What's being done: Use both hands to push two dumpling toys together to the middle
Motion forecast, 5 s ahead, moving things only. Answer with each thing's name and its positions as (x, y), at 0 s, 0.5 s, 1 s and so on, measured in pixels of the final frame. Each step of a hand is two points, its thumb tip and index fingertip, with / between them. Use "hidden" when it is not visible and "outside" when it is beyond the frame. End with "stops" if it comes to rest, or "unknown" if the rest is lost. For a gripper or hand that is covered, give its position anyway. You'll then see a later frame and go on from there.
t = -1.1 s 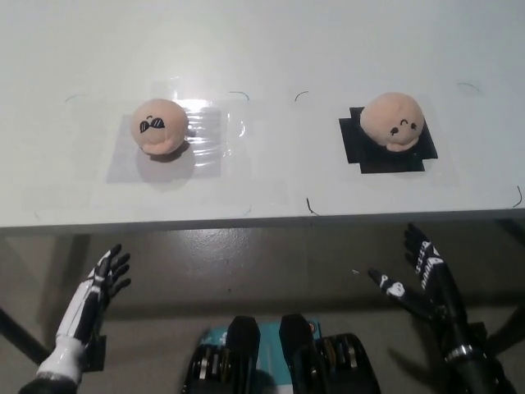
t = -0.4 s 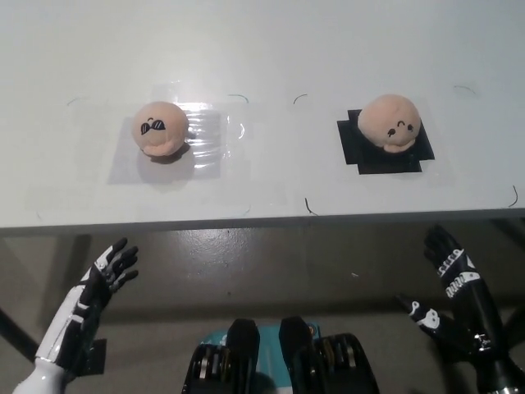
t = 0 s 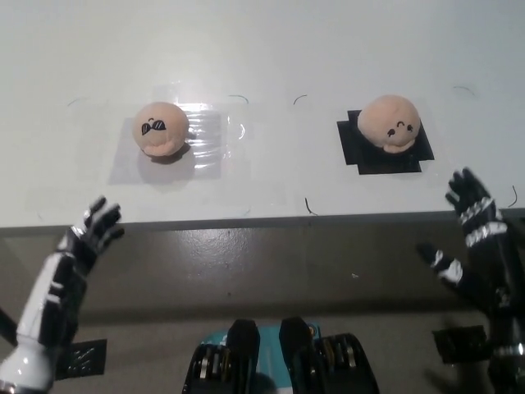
dumpling plush toy with sunglasses: (158, 126) (158, 126) (158, 126) (158, 126) (158, 126) (161, 127) (179, 130) (227, 139) (230, 135) (234, 137) (240, 140)
dumpling plush toy with sad face: (392, 121) (392, 121) (392, 121) (392, 121) (392, 121) (391, 121) (382, 121) (348, 122) (322, 125) (307, 129) (291, 135)
left robot hand: (71, 232)/(103, 199) (25, 123)/(53, 86) (34, 25)/(57, 1) (76, 0)/(92, 0) (87, 33)/(99, 37) (101, 82)/(111, 87) (142, 92)/(151, 97) (204, 92)/(212, 97) (203, 89)/(212, 95) (210, 85)/(219, 92) (220, 81)/(229, 89)
right robot hand: (419, 247)/(466, 170) (433, 139)/(495, 62) (444, 68)/(500, 18) (421, 50)/(463, 23) (414, 76)/(451, 60) (406, 98)/(439, 84) (387, 102)/(420, 89) (351, 102)/(384, 89) (326, 102)/(357, 91) (309, 104)/(338, 93) (287, 108)/(316, 96)

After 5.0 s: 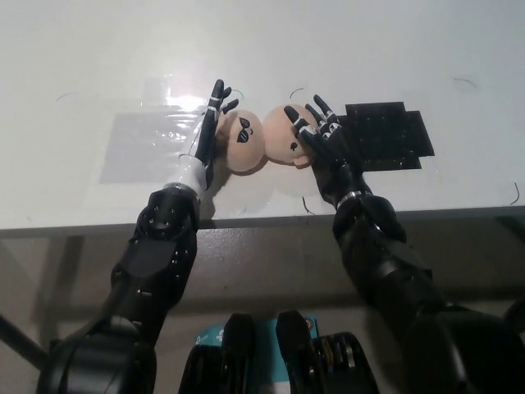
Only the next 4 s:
left robot hand: (220, 81)/(229, 89) (212, 116)/(225, 89) (133, 103)/(152, 89) (122, 97)/(145, 79) (108, 154)/(135, 130) (66, 268)/(102, 225) (41, 350)/(68, 317) (32, 356)/(56, 322) (34, 351)/(58, 318)
right robot hand: (287, 108)/(316, 96) (285, 111)/(315, 95) (315, 93)/(350, 59) (336, 108)/(369, 67) (378, 172)/(417, 110) (427, 291)/(462, 182) (415, 332)/(445, 259) (413, 329)/(439, 266) (413, 329)/(441, 268)

